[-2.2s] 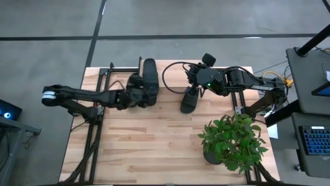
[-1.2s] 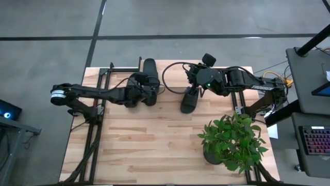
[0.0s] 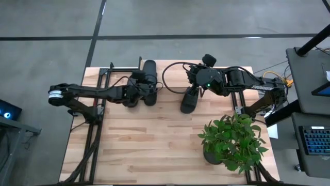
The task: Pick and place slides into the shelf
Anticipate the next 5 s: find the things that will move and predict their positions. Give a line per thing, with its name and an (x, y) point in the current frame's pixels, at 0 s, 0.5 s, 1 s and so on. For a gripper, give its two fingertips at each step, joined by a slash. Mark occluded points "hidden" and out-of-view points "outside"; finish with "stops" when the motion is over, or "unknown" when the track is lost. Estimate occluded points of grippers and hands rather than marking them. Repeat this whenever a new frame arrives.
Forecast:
robot's left gripper: (148, 77)/(148, 77) (146, 79)/(146, 79) (146, 79)/(146, 79) (143, 77)/(144, 80) (142, 78)/(143, 84) (136, 78)/(139, 85) (136, 83)/(138, 89) (129, 80)/(131, 87) (126, 82)/(129, 88) (121, 80)/(124, 87) (121, 80)/(124, 87)
robot's right gripper: (187, 72)/(189, 67) (187, 72)/(189, 67) (187, 71)/(189, 67) (187, 71)/(189, 68) (187, 71)/(189, 68) (186, 73)/(188, 69) (182, 83)/(183, 79) (182, 100)/(183, 96) (184, 106)/(184, 99) (180, 113)/(180, 106) (187, 113)/(186, 106)

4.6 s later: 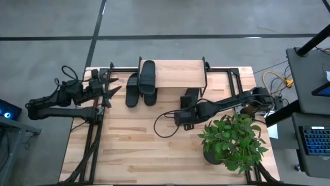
black slide sandal: (191, 97) (191, 97) (191, 97) (191, 97) (190, 97) (190, 96) (190, 96) (190, 95) (188, 97) (184, 106) (179, 111)
robot's right gripper: (181, 114)/(181, 107) (188, 111)/(188, 105) (190, 109)/(190, 102) (191, 104)/(192, 99) (191, 102)/(191, 100) (190, 104)/(192, 100) (190, 101)/(192, 97) (192, 100)/(193, 96) (191, 101)/(191, 101) (186, 107)/(186, 107) (181, 107)/(181, 107)

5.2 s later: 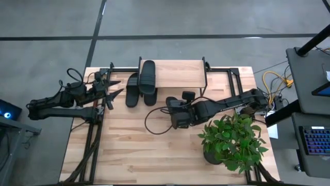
black slide sandal: (177, 111) (172, 102) (170, 94) (170, 87) (168, 78) (166, 75) (165, 76) (164, 77) stops
robot's right gripper: (179, 106)/(179, 106) (175, 99)/(175, 99) (175, 90)/(175, 90) (175, 85)/(175, 85) (172, 78)/(172, 78) (169, 76)/(169, 76) (168, 77)/(168, 77) (167, 78)/(167, 78) (164, 80)/(164, 80) (163, 82)/(164, 79) (162, 84)/(163, 79)

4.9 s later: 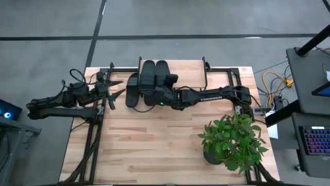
black slide sandal: (133, 90) (133, 90) (133, 90) (133, 90) (133, 90) (133, 90) (133, 90) (130, 86) (127, 82) (124, 78) (121, 72)
robot's left gripper: (124, 82)/(127, 89) (124, 83)/(127, 89) (126, 83)/(129, 89) (133, 89)/(135, 94) (131, 87)/(132, 92) (130, 83)/(132, 88) (132, 80)/(133, 85) (132, 80)/(133, 82) (126, 77)/(126, 77) (118, 69)/(118, 69) (114, 65)/(114, 65)
robot's right gripper: (162, 84)/(164, 79) (162, 83)/(164, 77) (170, 81)/(173, 75) (177, 78)/(180, 72) stops

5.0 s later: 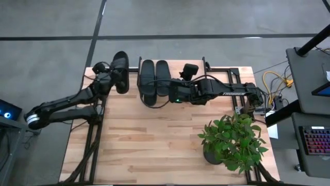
black slide sandal: (121, 72) (131, 80) (132, 91) (134, 97) (137, 99) (140, 99) (142, 95) (144, 90) (147, 71) (148, 76) (148, 79)
robot's left gripper: (114, 65)/(114, 65) (124, 70)/(124, 70) (127, 81)/(127, 81) (130, 85)/(130, 85) (133, 87)/(133, 87) (139, 86)/(139, 86) (137, 85)/(137, 85) (126, 82)/(128, 91) (118, 85)/(120, 94) (122, 78)/(126, 87) (123, 76)/(127, 84)
robot's right gripper: (178, 78)/(180, 73) (167, 92)/(166, 86) (160, 99)/(158, 93) (159, 99)/(155, 91) (157, 95)/(153, 87) (157, 94)/(154, 86) (157, 92)/(157, 91) (163, 86)/(163, 84) (169, 77)/(168, 75) (168, 80)/(168, 79) (169, 82)/(169, 80)

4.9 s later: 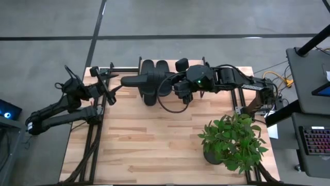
black slide sandal: (148, 79) (148, 81) (150, 81) (150, 78) (150, 60) (155, 59) (160, 59) (163, 60) (164, 60) (164, 61) (164, 63)
robot's left gripper: (122, 75)/(126, 84) (130, 77)/(133, 86) (131, 80)/(133, 88) (135, 83)/(136, 85) (139, 68)/(140, 70) (149, 67)/(149, 69) (154, 69)/(155, 71) (158, 70)/(158, 71) (159, 70)/(159, 71) (161, 70)/(161, 71) (161, 71)/(161, 72)
robot's right gripper: (169, 82)/(169, 80) (169, 83)/(169, 81) (170, 81)/(170, 80) (170, 80)/(170, 79) (181, 62)/(184, 54) (183, 60)/(187, 53) (171, 63)/(173, 56) (169, 60)/(170, 53) (171, 56)/(172, 49) (173, 54)/(174, 48) (174, 51)/(174, 51)

